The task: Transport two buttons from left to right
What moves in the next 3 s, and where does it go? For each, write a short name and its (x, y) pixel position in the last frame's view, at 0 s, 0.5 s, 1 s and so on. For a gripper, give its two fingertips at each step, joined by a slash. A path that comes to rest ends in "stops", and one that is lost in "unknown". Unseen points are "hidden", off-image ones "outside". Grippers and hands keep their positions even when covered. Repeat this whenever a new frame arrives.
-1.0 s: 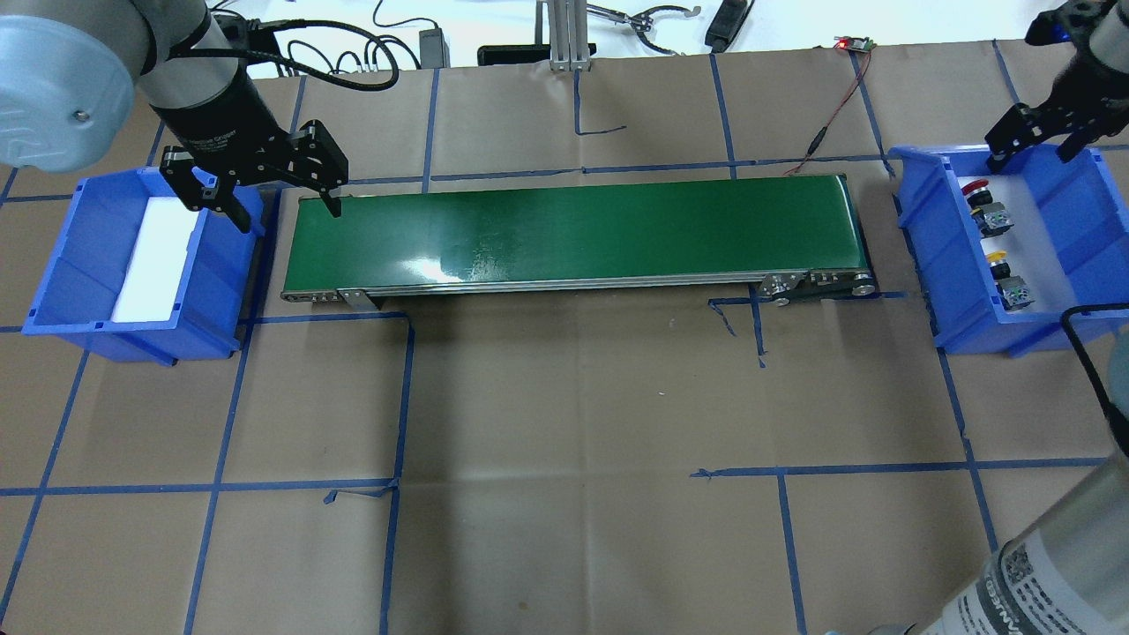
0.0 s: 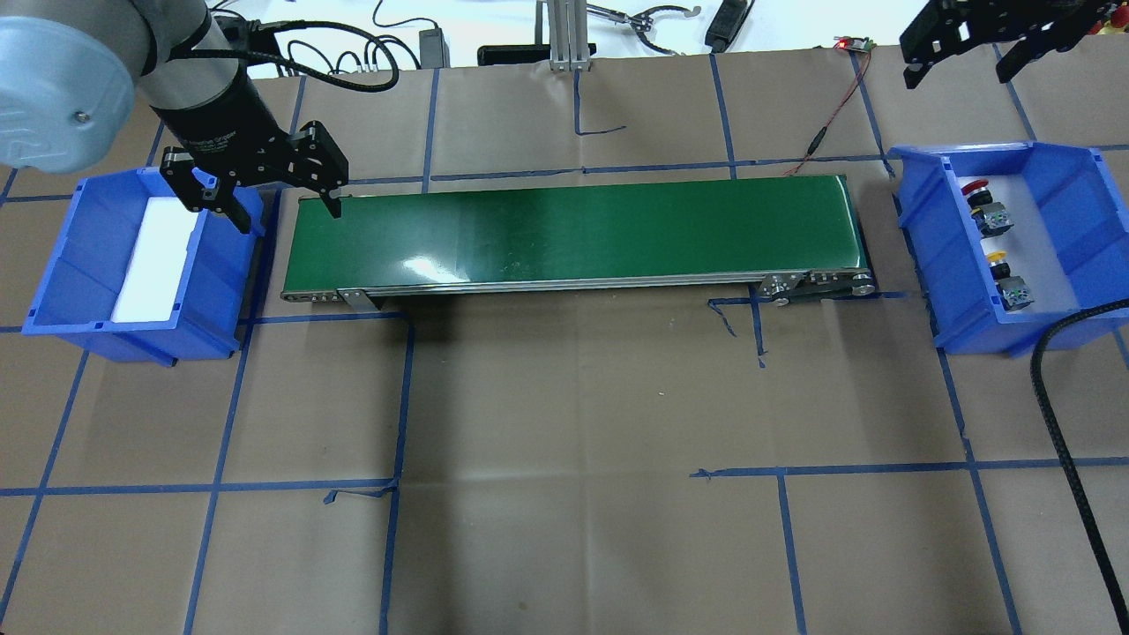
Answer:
robot's right gripper: (915, 79)/(1001, 75) (819, 143)/(913, 141) (790, 190)/(883, 187) (770, 197)/(866, 189) (768, 204)/(863, 196) (770, 214)/(866, 206) (771, 214)/(866, 207)

